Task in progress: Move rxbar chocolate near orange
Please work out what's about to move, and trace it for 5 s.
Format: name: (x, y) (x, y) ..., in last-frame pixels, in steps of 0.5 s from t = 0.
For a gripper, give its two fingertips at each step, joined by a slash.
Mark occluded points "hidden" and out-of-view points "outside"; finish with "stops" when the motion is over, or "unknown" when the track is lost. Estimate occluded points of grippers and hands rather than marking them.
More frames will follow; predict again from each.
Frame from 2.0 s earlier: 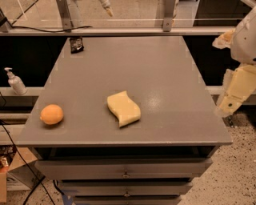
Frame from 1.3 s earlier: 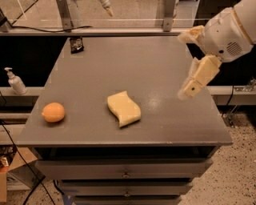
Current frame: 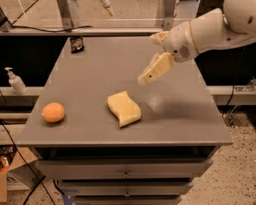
robot gripper: (140, 81)/(151, 39) (119, 71)/(134, 35) (99, 61)/(117, 30) (98, 61)/(117, 30) (93, 58)/(114, 29) (85, 55)/(110, 27) (78, 53)/(104, 25) (73, 51)/(98, 26) (69, 50)/(93, 28) (66, 49)/(90, 30) (65, 50)/(88, 32)

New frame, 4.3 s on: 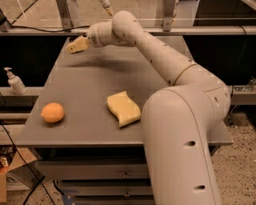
robot gripper: (67, 49)/(90, 29) (66, 50)/(88, 31) (65, 52)/(86, 33) (65, 53)/(83, 37) (68, 52)/(79, 41) (72, 48)/(76, 44) stops

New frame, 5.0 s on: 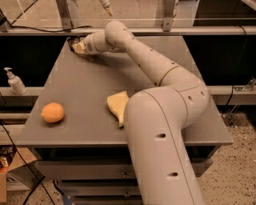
black rxbar chocolate bar: (75, 44) (75, 45) (74, 46) (73, 48) (74, 49) (74, 51) (74, 57) (72, 65) (70, 74) (70, 82) (70, 87)
robot gripper: (74, 47)/(75, 44) (73, 48)/(75, 45) (72, 49)/(74, 46) (70, 50)/(72, 47) (71, 50)/(73, 48) (71, 52)/(73, 49) (74, 56)/(76, 53) (73, 65)/(74, 62) (71, 75)/(72, 72) (69, 83)/(71, 80) (70, 88)/(72, 85)

